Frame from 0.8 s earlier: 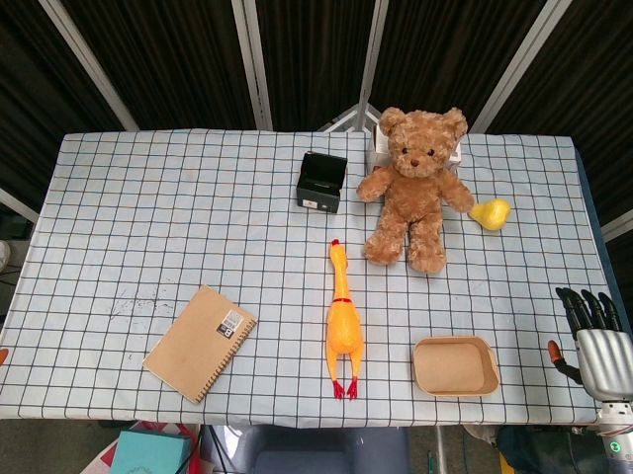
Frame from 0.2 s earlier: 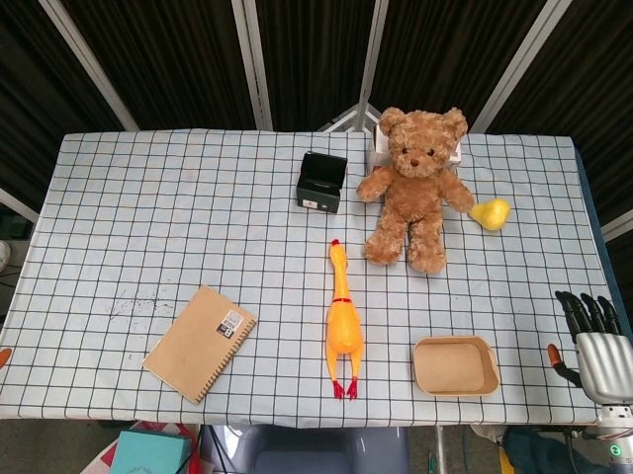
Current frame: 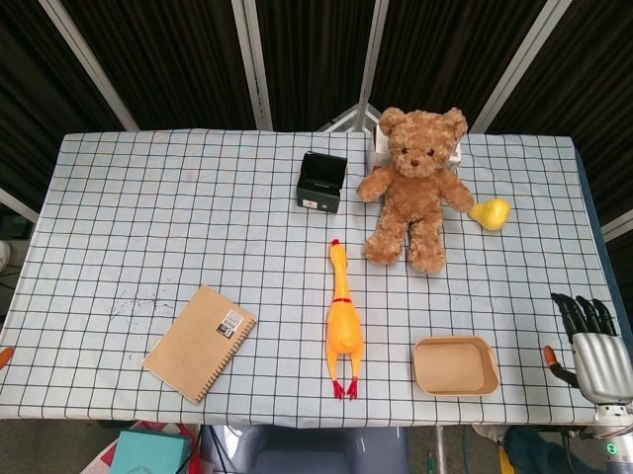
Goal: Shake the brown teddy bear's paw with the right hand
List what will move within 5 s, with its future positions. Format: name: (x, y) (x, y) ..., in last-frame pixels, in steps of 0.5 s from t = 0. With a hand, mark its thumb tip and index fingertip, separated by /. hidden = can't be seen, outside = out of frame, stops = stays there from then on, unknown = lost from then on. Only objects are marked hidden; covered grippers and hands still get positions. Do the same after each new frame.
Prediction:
right robot hand: (547, 348)/(553, 294) (521, 315)/(537, 263) (493, 256)/(514, 212) (478, 221)/(490, 191) (458, 213)/(469, 184) (447, 210)/(459, 183) (449, 205)/(461, 186) stops
left robot hand: (12, 349)/(0, 296) (14, 347)/(0, 295) (9, 345)/(0, 294) (6, 341)/(0, 290) outside outside outside outside (1, 340)/(0, 290) stops

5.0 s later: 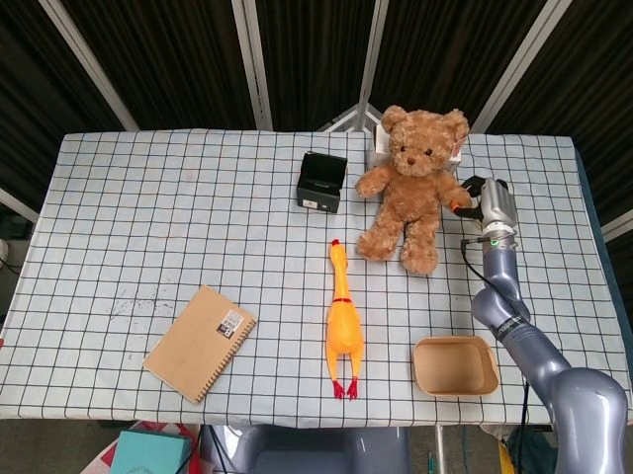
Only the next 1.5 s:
right robot hand: (452, 204)/(461, 186) (451, 207)/(461, 185) (445, 222)/(465, 174) (471, 263)/(490, 203)

